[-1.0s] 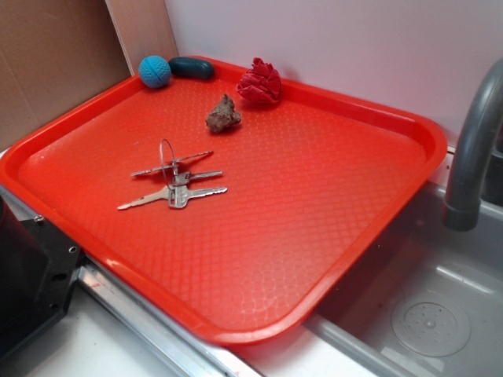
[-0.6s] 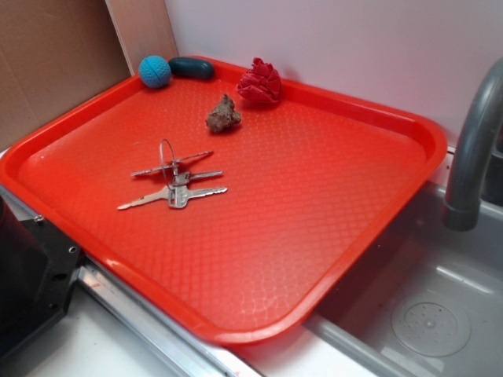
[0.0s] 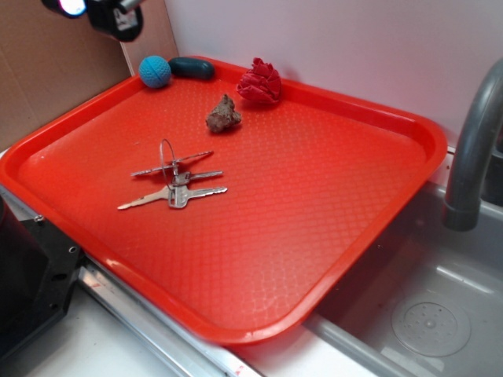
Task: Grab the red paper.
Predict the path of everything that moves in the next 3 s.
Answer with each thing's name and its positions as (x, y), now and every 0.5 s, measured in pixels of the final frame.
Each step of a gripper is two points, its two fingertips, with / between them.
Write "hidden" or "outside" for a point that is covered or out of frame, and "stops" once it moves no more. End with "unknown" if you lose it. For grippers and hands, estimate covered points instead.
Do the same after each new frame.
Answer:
crumpled red paper: (259, 82) (259, 82) (259, 82) (259, 83) (259, 84) (245, 83) (218, 69)
brown rock: (223, 115) (223, 115) (223, 115) (224, 115) (225, 115) (226, 119) (225, 126)
robot's right gripper: (85, 13)/(129, 30) (87, 14)/(130, 31) (157, 47)/(199, 67) (215, 63)/(251, 81) (252, 81)/(285, 103) (250, 90)/(276, 104) (194, 41)/(214, 45)

